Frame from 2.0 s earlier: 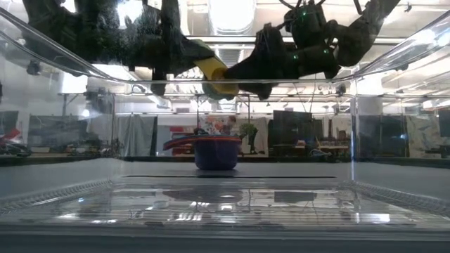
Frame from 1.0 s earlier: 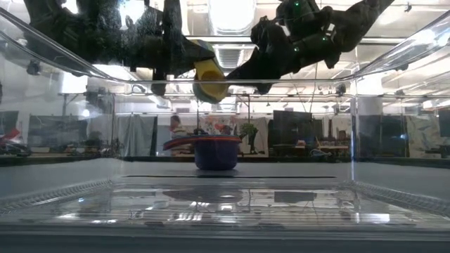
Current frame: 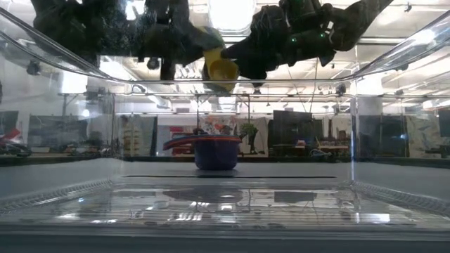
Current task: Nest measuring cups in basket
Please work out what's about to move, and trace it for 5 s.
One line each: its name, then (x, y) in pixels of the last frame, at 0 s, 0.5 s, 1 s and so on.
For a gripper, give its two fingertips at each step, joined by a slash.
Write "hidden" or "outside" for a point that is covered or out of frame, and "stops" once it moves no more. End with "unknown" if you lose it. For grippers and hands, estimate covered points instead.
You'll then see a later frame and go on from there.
yellow measuring cup: (221, 68) (222, 68) (232, 84) (241, 93) (247, 96) (253, 102) (255, 103) (256, 103) (255, 103) (257, 106) (252, 102)
blue measuring cup: (219, 71) (221, 71) (231, 88) (240, 97) (246, 99) (251, 106) (254, 108) (255, 108) (255, 108) (257, 110) (252, 109)
green measuring cup: (217, 73) (219, 73) (231, 90) (240, 99) (246, 102) (251, 110) (253, 111) (255, 112) (256, 112) (258, 115) (253, 114)
robot's left gripper: (222, 46)/(223, 45) (228, 46)/(228, 45) (221, 46)/(224, 40) (206, 53)/(207, 56) (231, 59)/(222, 77) (253, 76)/(239, 96) (243, 85)/(228, 102) (247, 79)/(228, 102) (245, 86)/(232, 101) (240, 98)/(232, 108) (230, 105)/(225, 111)
robot's right gripper: (223, 57)/(222, 68) (223, 57)/(222, 58) (227, 74)/(227, 74) (241, 81)/(241, 81) (243, 83)/(243, 83) (248, 91)/(248, 91) (250, 94)/(250, 94) (252, 93)/(252, 93) (249, 91)/(249, 91) (249, 93)/(249, 93) (247, 91)/(246, 95)

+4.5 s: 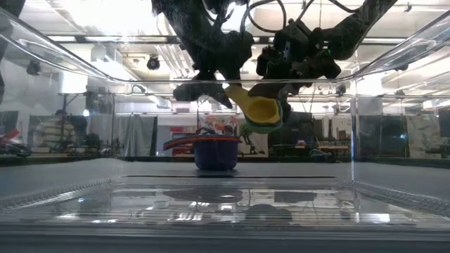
yellow measuring cup: (257, 106) (252, 102) (234, 90) (215, 107) (214, 109) (210, 120) (212, 134) (212, 134) (211, 134) stops
blue measuring cup: (257, 110) (252, 109) (234, 95) (217, 111) (216, 113) (212, 124) (212, 138) stops
green measuring cup: (258, 115) (253, 114) (235, 98) (214, 129) (212, 142) stops
robot's left gripper: (240, 98)/(232, 108) (230, 105)/(225, 111) (200, 102)/(196, 105) (180, 122)/(179, 124) (180, 123)/(177, 125) (186, 128)/(180, 130) (199, 118)/(192, 122) (207, 115)/(204, 118) (216, 139)/(214, 141) (196, 151)/(193, 151) (196, 130)/(194, 130)
robot's right gripper: (249, 93)/(249, 93) (247, 91)/(246, 95) (252, 58)/(251, 71) (278, 40)/(276, 50) (286, 43)/(283, 54) (286, 44)/(283, 55) (287, 45)/(284, 56) (288, 50)/(285, 60) stops

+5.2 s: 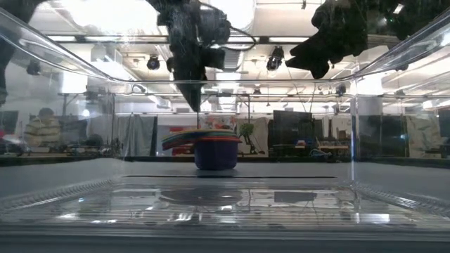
yellow measuring cup: (207, 135) (207, 135) (207, 135) (207, 135) (207, 135) (210, 135) (214, 133) (214, 114) (205, 58) (201, 17) (217, 36)
blue measuring cup: (208, 140) (208, 140) (208, 140) (208, 140) (209, 140) (211, 140) (216, 138) (216, 119) (207, 63) (203, 22) (219, 43)
green measuring cup: (209, 143) (209, 143) (209, 143) (209, 143) (210, 143) (212, 143) (216, 141) (216, 122) (208, 67) (205, 28) (222, 49)
purple measuring cup with nested orange, red and teal cups: (212, 151) (212, 151) (212, 151) (212, 151) (212, 151) (214, 151) (218, 149) (218, 131) (210, 78) (208, 41) (229, 64)
robot's left gripper: (198, 113)/(196, 112) (189, 122)/(186, 121) (194, 131)/(189, 130) (191, 142)/(185, 143) (183, 148)/(177, 149) (183, 148)/(179, 149) (187, 147)/(184, 148) (189, 134)/(187, 134) (171, 91)/(168, 87) (149, 45)/(141, 31) (169, 50)/(159, 35)

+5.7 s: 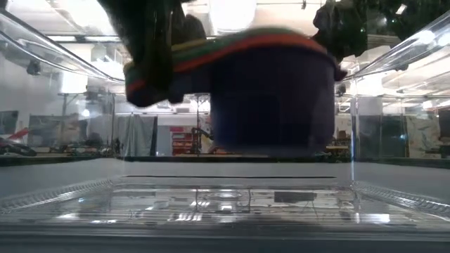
yellow measuring cup: (239, 63) (232, 98) stops
blue measuring cup: (243, 71) (236, 110) stops
green measuring cup: (245, 78) (238, 119) stops
purple measuring cup with nested orange, red and teal cups: (257, 96) (248, 142) stops
robot's left gripper: (171, 97)/(161, 88) (173, 112)/(149, 99) (181, 28)/outside (182, 12)/(176, 1) (164, 16)/(164, 16) (134, 23)/(134, 23) (110, 24)/(110, 24) (111, 52)/(111, 52) (111, 63)/(111, 63) stops
robot's right gripper: (290, 54)/(287, 63) (290, 54)/(287, 63) (290, 55)/(287, 64) (292, 57)/(289, 67) (310, 30)/(305, 39) (345, 23)/(343, 24) (351, 32)/(351, 32) (348, 57)/(348, 57) (343, 66)/(343, 66) stops

